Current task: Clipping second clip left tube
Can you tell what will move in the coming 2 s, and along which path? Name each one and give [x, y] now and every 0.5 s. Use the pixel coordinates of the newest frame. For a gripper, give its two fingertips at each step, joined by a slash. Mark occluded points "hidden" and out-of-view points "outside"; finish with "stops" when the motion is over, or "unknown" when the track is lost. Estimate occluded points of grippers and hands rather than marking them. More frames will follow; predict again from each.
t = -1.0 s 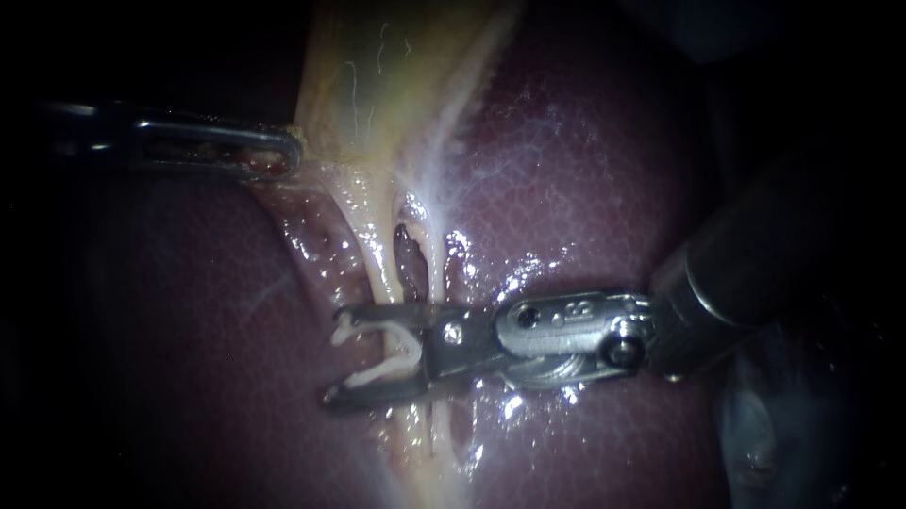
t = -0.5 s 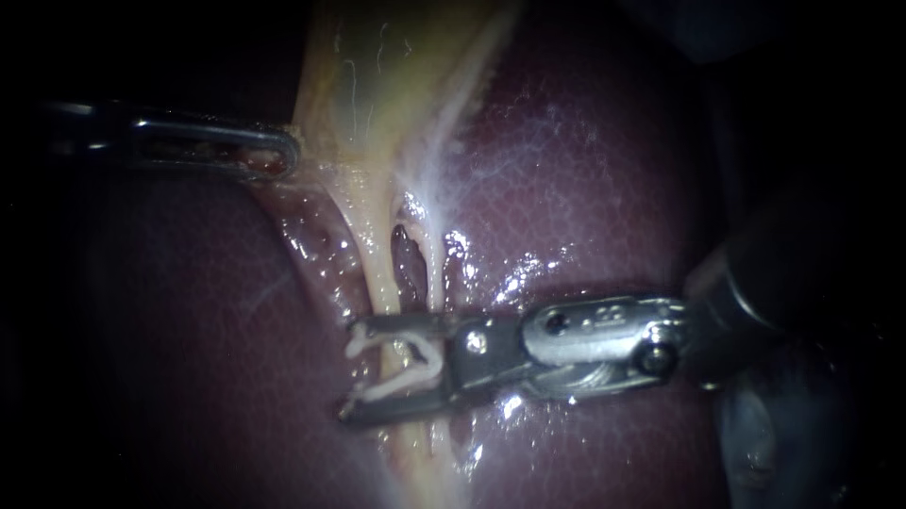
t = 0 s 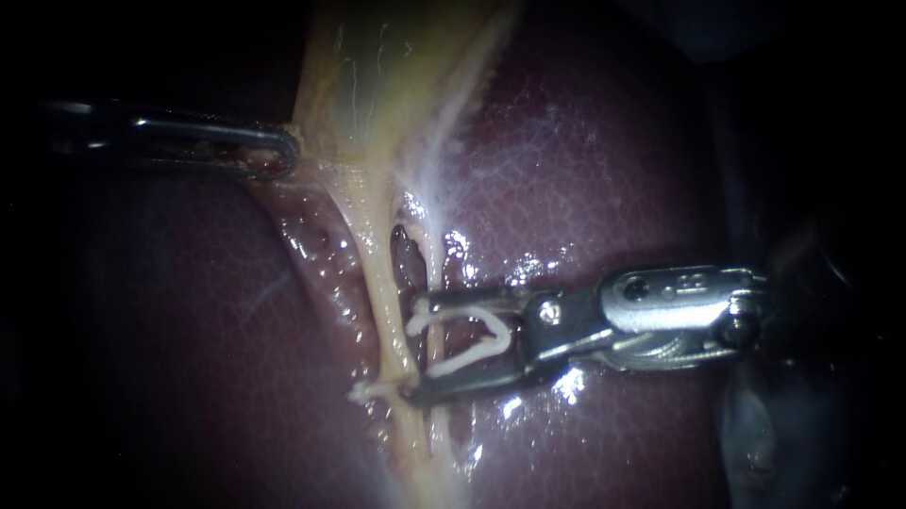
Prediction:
white surgical clip: [462, 338] [453, 341] [414, 353] [390, 360] [387, 359]
right gripper: [415, 304]/[405, 394] [412, 311]/[399, 389] [370, 332]/[362, 400] [341, 341]/[341, 408] [335, 341]/[338, 403]

